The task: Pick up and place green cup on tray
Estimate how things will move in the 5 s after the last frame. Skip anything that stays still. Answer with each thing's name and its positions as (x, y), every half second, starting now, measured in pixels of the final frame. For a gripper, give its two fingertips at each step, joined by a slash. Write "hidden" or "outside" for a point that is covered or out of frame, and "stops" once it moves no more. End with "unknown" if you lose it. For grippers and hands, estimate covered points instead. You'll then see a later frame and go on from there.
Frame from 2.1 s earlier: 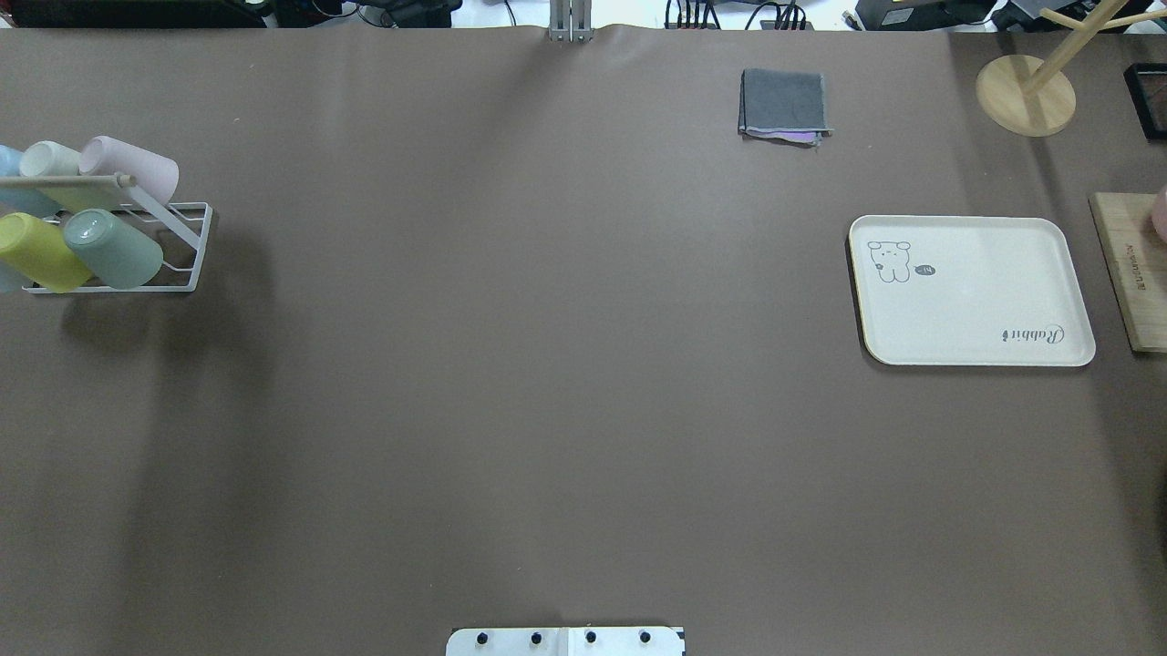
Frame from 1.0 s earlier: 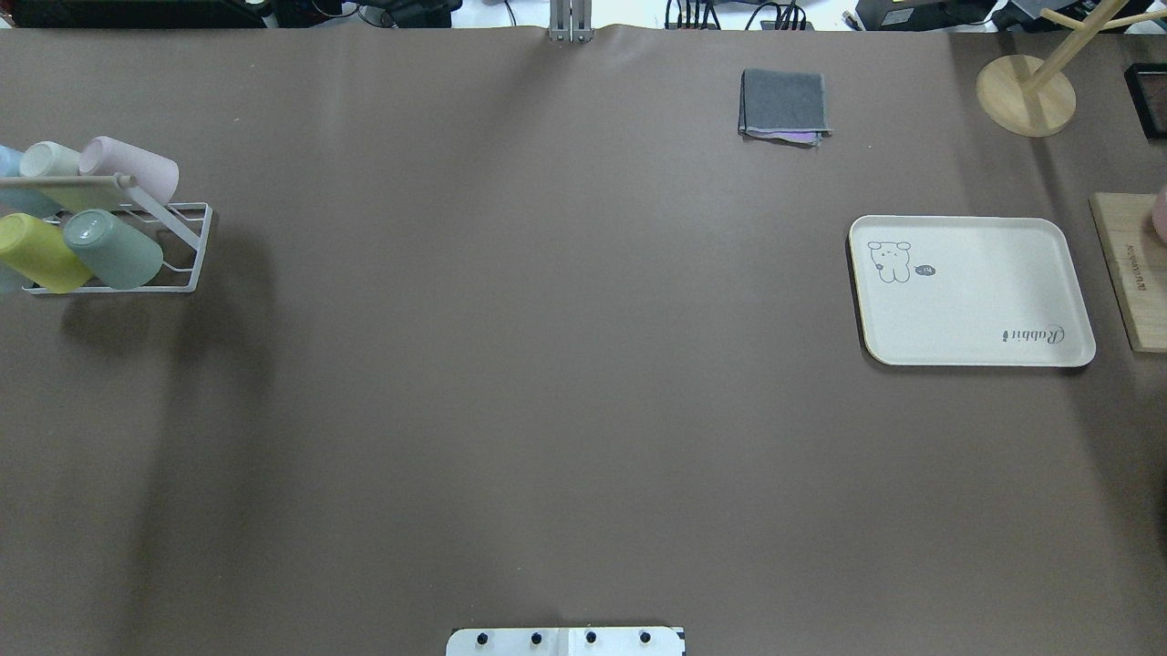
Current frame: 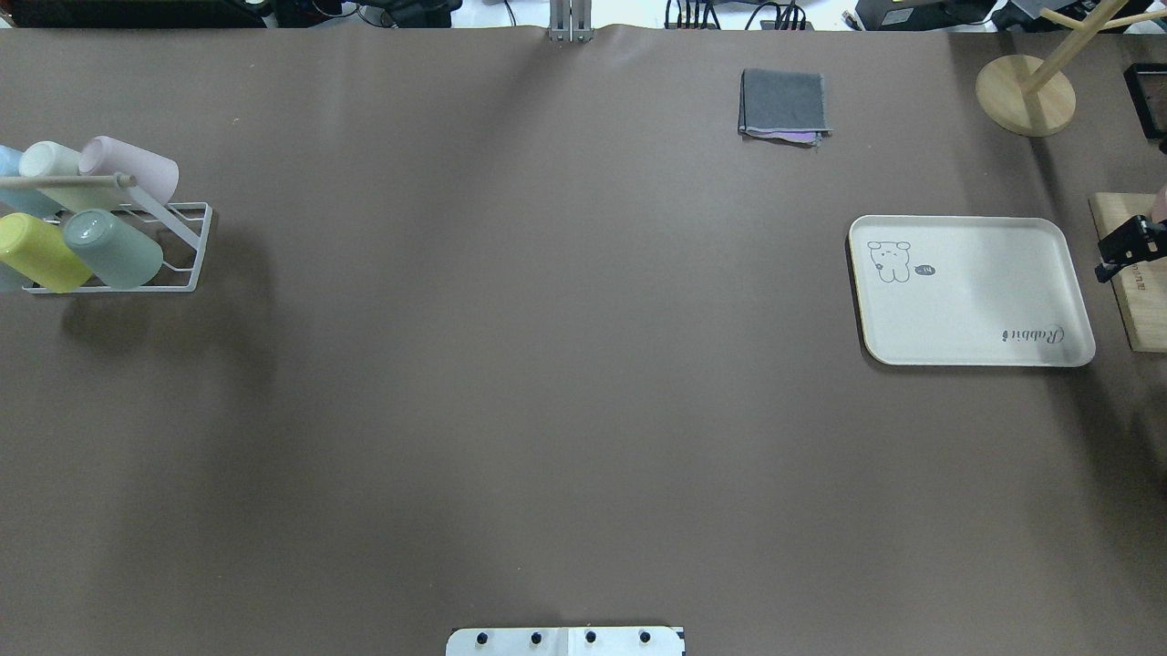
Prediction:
white rectangular tray: (970, 292) (970, 292) (970, 292) (970, 292) (970, 292) (971, 292) (972, 290) (972, 286) (972, 279) (976, 252) (968, 227)
robot's left gripper: outside outside (26, 204)/(52, 284) (122, 243)/(113, 324) (113, 265)/(69, 332) (124, 284)/(64, 334) (121, 287)/(53, 327) (128, 287)/(56, 321) (149, 287)/(76, 318) (143, 264)/(70, 296) (142, 246)/(70, 277)
robot's right gripper: (1099, 281)/outside (1047, 288)/(1113, 287) (1047, 297)/(1103, 296) (1051, 298)/(1101, 297) (1064, 307)/(1104, 307) (1073, 312)/(1100, 312) (1072, 310)/(1092, 310) (1077, 308)/(1081, 308) (1075, 299)/(1079, 299) (1090, 268)/(1093, 268) (1093, 240)/(1096, 241)

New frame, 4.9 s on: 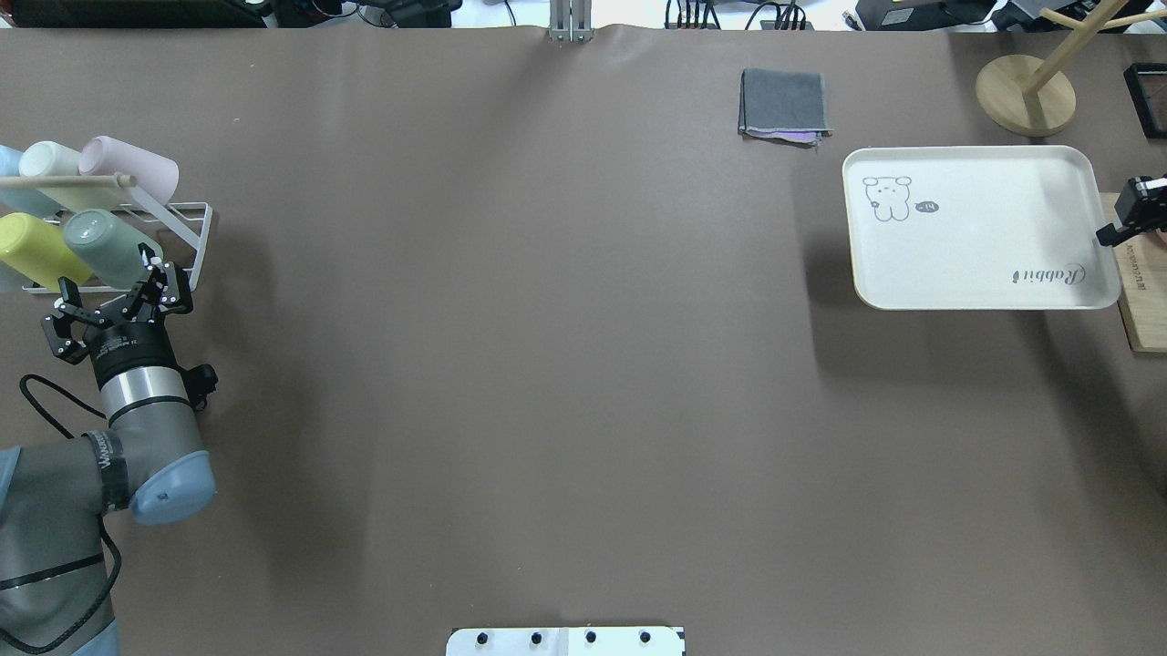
white rectangular tray: (979, 228) (885, 225) (732, 260) (599, 309) (501, 341) (490, 350) stops
green cup: (113, 248) (110, 248) (111, 247) (109, 246) (104, 246) (95, 235) (81, 211) (86, 186) (91, 161) (157, 171) (295, 216)
robot's left gripper: (144, 249)/(72, 279) (136, 239)/(64, 270) (150, 236)/(80, 267) (149, 238)/(78, 268) (145, 237)/(75, 267) (136, 227)/(82, 251) (116, 201)/(63, 226) (65, 162)/(10, 190) (84, 118)/(55, 156) (182, 147)/(195, 198) (304, 188)/(336, 239)
robot's right gripper: (1097, 244)/(1099, 245) (1012, 242)/(1015, 243) (855, 263)/(858, 263) (720, 305)/(723, 305) (622, 351)/(625, 351) (605, 361)/(611, 361) (602, 338)/(639, 340) (709, 268)/(770, 267) (900, 301)/(955, 289) (1056, 320)/(1117, 305) outside

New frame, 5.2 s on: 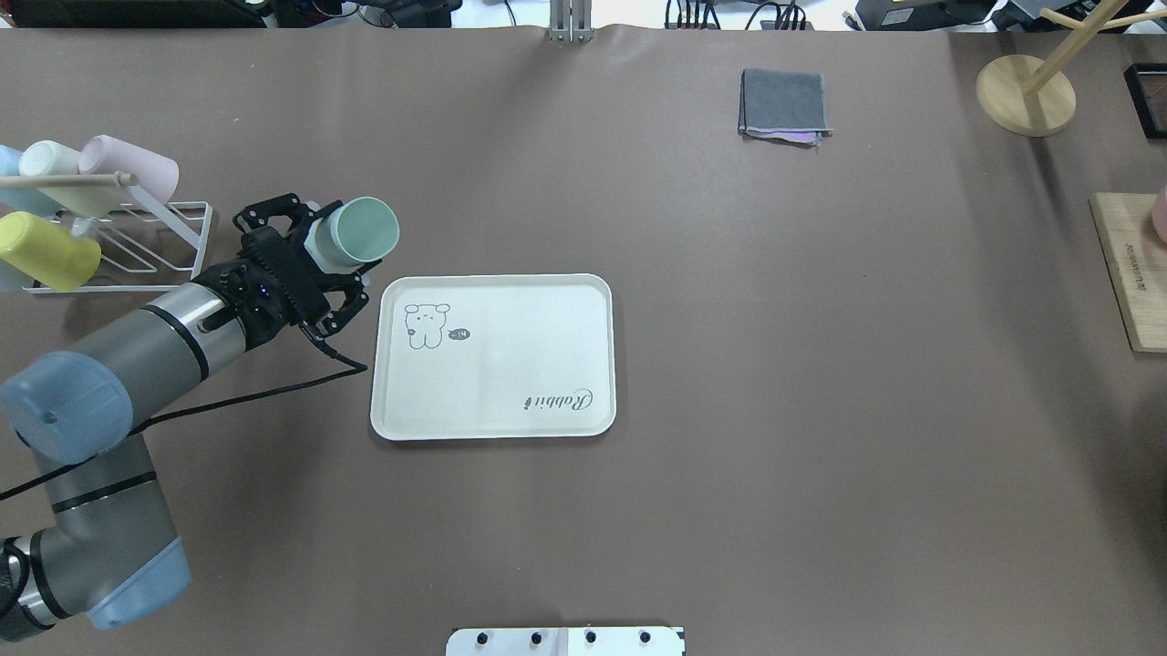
green cup: (354, 235) (422, 270) (477, 300) (499, 314) (511, 320) (519, 326) (523, 326) stops
robot's left gripper: (342, 208)/(375, 257) (412, 258)/(445, 300) (470, 285)/(499, 324) (499, 302)/(525, 337) (505, 306)/(532, 340) (514, 315)/(540, 349) (516, 315)/(543, 348) (515, 314)/(541, 348) (512, 318)/(538, 352) (509, 318)/(538, 356) (500, 316)/(534, 364)

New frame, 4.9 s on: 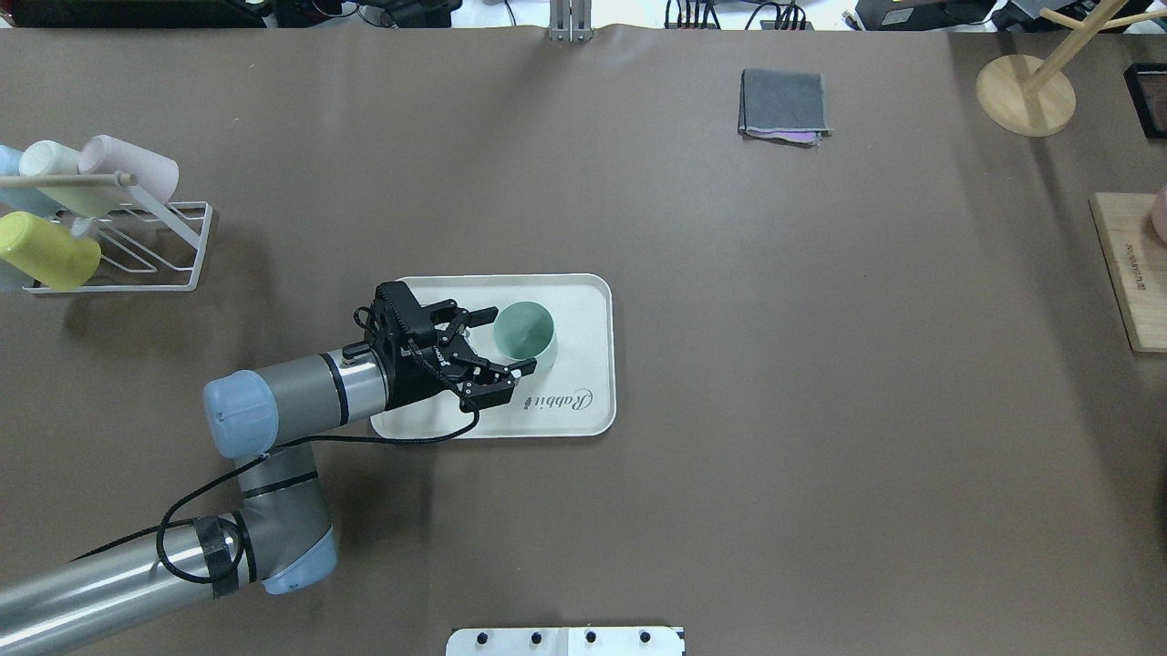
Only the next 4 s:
robot's left gripper: (500, 316)/(535, 363) (506, 307)/(542, 357) (497, 225)/(542, 273) (429, 126)/(489, 166) (186, 50)/(258, 70) outside/(9, 74) outside outside outside

